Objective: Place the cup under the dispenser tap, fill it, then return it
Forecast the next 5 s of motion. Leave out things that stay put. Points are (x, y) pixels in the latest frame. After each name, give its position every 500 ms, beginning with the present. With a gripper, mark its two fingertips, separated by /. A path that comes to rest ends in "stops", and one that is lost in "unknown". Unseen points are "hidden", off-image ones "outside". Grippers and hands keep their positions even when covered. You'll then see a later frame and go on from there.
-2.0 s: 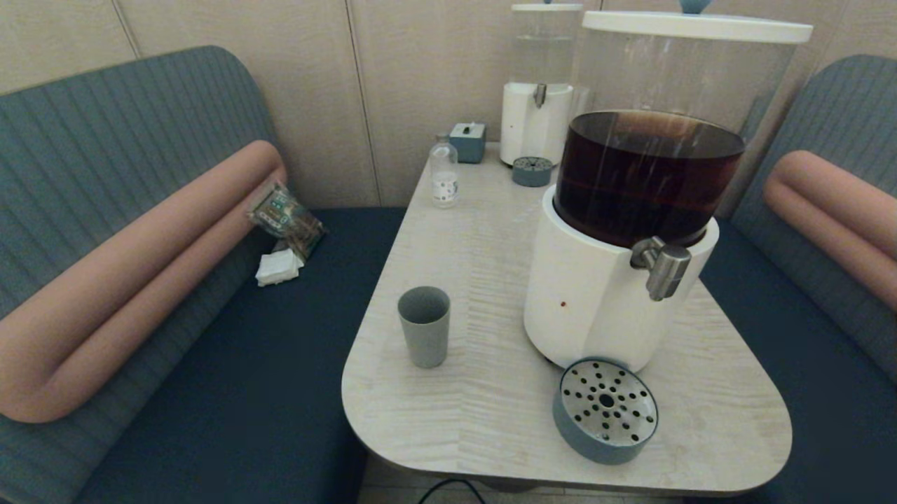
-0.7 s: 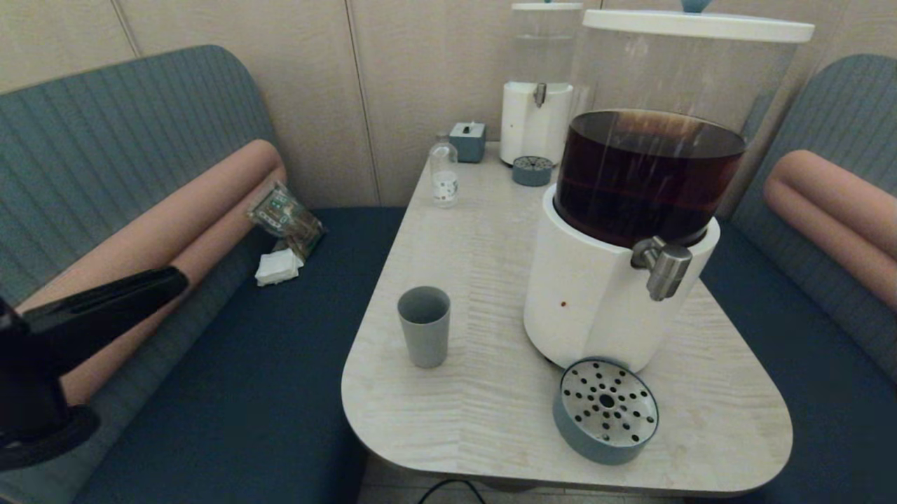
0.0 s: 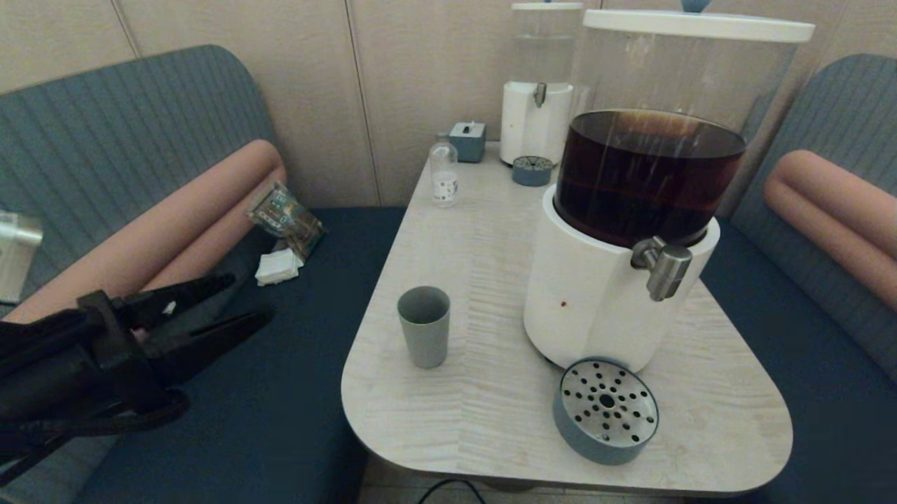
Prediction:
grey plastic cup: (425, 326) (425, 326) (425, 326) (425, 326) (425, 325) (427, 322) (429, 319) (428, 316) (427, 312) (446, 309) (505, 309)
robot's left gripper: (233, 276)/(267, 303) (291, 312)/(327, 359) (335, 299)/(361, 343) (356, 296)/(379, 335) (373, 297)/(394, 335) (398, 298)/(417, 338) (418, 288)/(438, 329) (427, 283)/(449, 323) (432, 290)/(446, 314) (437, 286)/(453, 313) (513, 284)/(538, 321)

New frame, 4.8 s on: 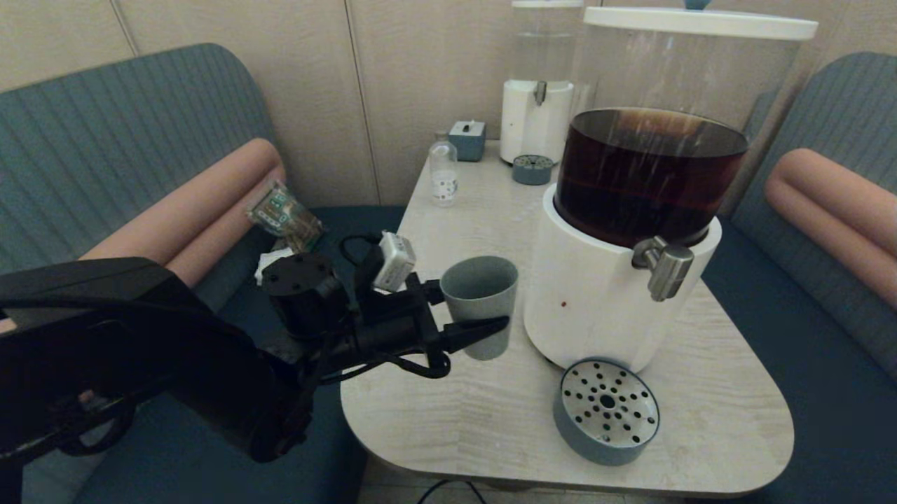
grey plastic cup: (481, 305) (543, 314) (588, 330) (608, 346) (618, 359) (627, 364) stops
robot's left gripper: (482, 281)/(503, 313) (542, 286)/(570, 324) (590, 297)/(621, 334) (608, 323)/(638, 360) (613, 334)/(642, 371) (613, 338)/(647, 381) (610, 335)/(654, 392) (606, 336)/(653, 398) (597, 340)/(646, 406) (570, 377)/(618, 451) (484, 369)/(528, 452)

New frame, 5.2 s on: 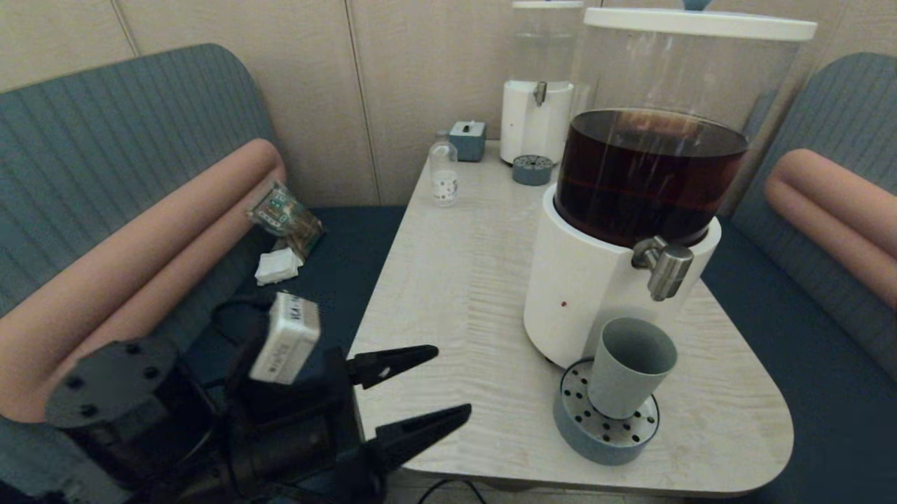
robot's left gripper: (436, 350)/(466, 404) (285, 242)/(286, 242) outside outside outside outside stops

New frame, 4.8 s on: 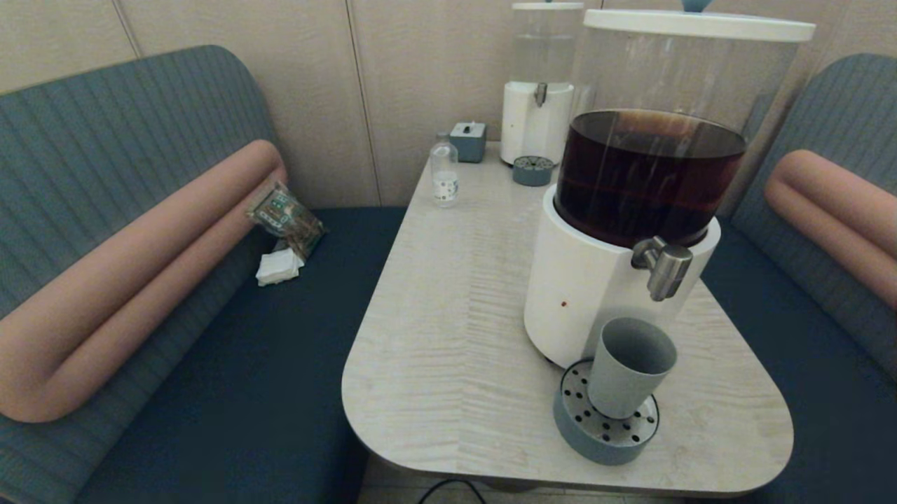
robot's right gripper: outside (797, 212)/(798, 213) (745, 211)/(746, 211) (727, 225)/(728, 225) (718, 232)/(720, 232) (693, 237)/(694, 237) (682, 229)/(683, 229) (672, 233)/(674, 233) (658, 237)/(660, 237) (649, 238)/(650, 238) (649, 249)/(650, 248)

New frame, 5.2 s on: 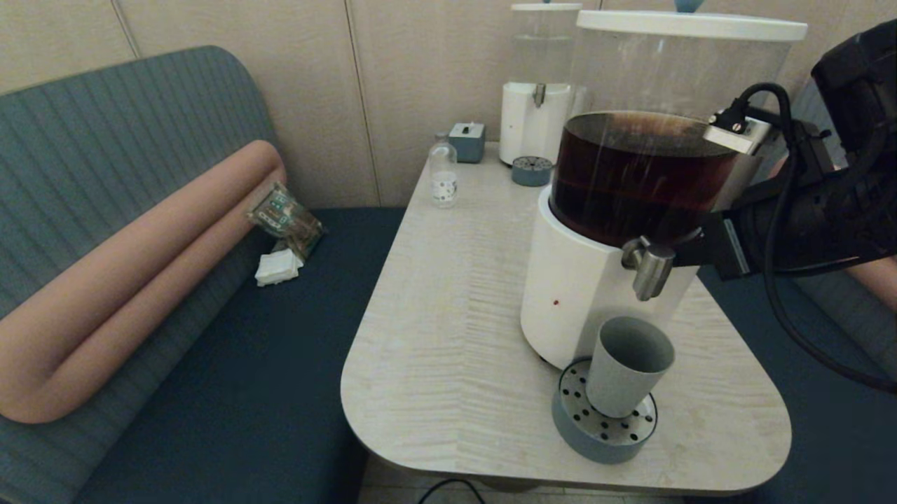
robot's right gripper: (651, 257)/(652, 257) (647, 243)/(648, 243) (643, 241)/(645, 241) (638, 242)/(640, 241) (638, 246)/(639, 245) (637, 239)/(638, 239) (634, 239)/(635, 239) (630, 242)/(630, 242) (629, 246)/(630, 246) (638, 240)/(639, 239) (654, 233)/(655, 233)

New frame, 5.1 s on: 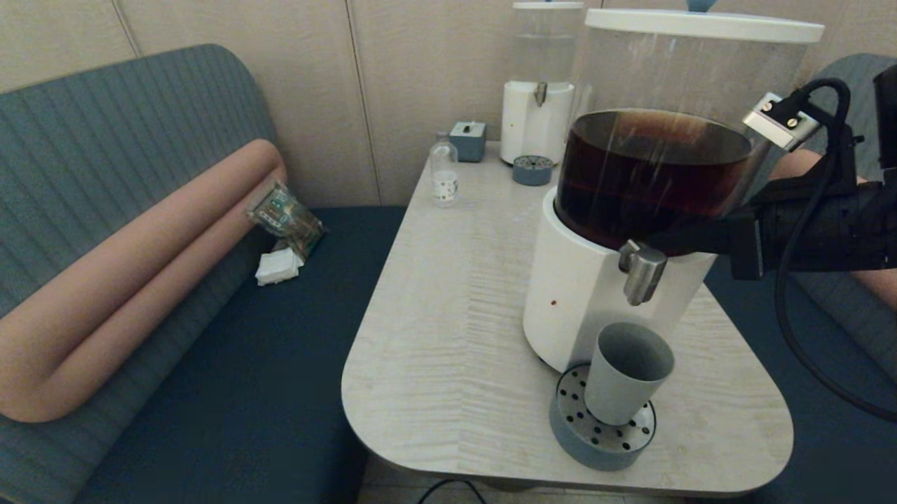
robot's right gripper: (656, 232)/(657, 232) (678, 234)/(679, 234) (675, 227)/(676, 227) (660, 231)/(661, 231) (653, 236)/(654, 235) (643, 238)/(644, 238) (636, 241)/(637, 240) (629, 240)/(630, 239) (621, 238)/(622, 237) (625, 234)/(626, 233) (647, 220)/(647, 220)

